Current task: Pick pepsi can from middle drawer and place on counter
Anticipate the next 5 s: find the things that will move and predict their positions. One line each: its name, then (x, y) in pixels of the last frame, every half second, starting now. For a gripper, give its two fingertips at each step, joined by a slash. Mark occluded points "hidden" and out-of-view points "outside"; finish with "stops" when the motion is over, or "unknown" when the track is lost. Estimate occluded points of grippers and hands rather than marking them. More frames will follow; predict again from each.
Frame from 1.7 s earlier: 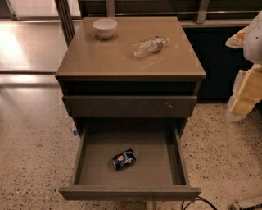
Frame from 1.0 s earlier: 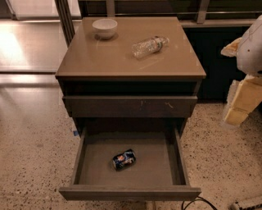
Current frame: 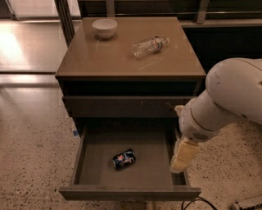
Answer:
robot gripper: (175, 108)/(176, 171) (173, 109)/(175, 171) (165, 112)/(168, 169) (154, 118)/(164, 170) (145, 128)/(154, 177) (144, 128)/(153, 176) (139, 127)/(148, 172) (132, 129)/(142, 169) (125, 134)/(136, 171) (124, 137)/(135, 174) (121, 139)/(132, 175)

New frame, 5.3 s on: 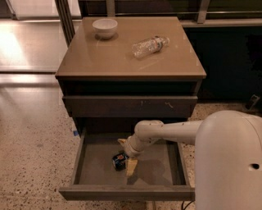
blue pepsi can: (124, 159) (124, 160) (124, 160) (124, 160) (124, 160) (125, 161) (125, 161) (128, 149) (129, 134) (129, 131) (131, 122)
robot gripper: (118, 140)/(129, 176) (111, 144)/(123, 179) (109, 149)/(119, 179) (110, 155)/(116, 174) (110, 158)/(115, 172) (110, 160)/(115, 174) (111, 160)/(115, 174) (113, 148)/(118, 162) (113, 133)/(120, 147) (113, 130)/(120, 144) (114, 121)/(121, 136)

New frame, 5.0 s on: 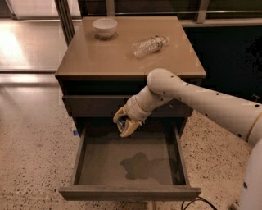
blue pepsi can: (131, 122) (130, 107) (129, 96) (124, 88) (116, 73) (107, 64) (98, 62) (95, 62) stops
robot gripper: (114, 121)/(121, 136) (112, 107)/(120, 122) (111, 95)/(120, 110) (105, 88)/(115, 104) (98, 74)/(108, 90) (90, 63)/(101, 79) (82, 60)/(93, 77) (80, 60)/(90, 76) (80, 60)/(90, 76) (78, 58)/(89, 76) (76, 50)/(96, 81)

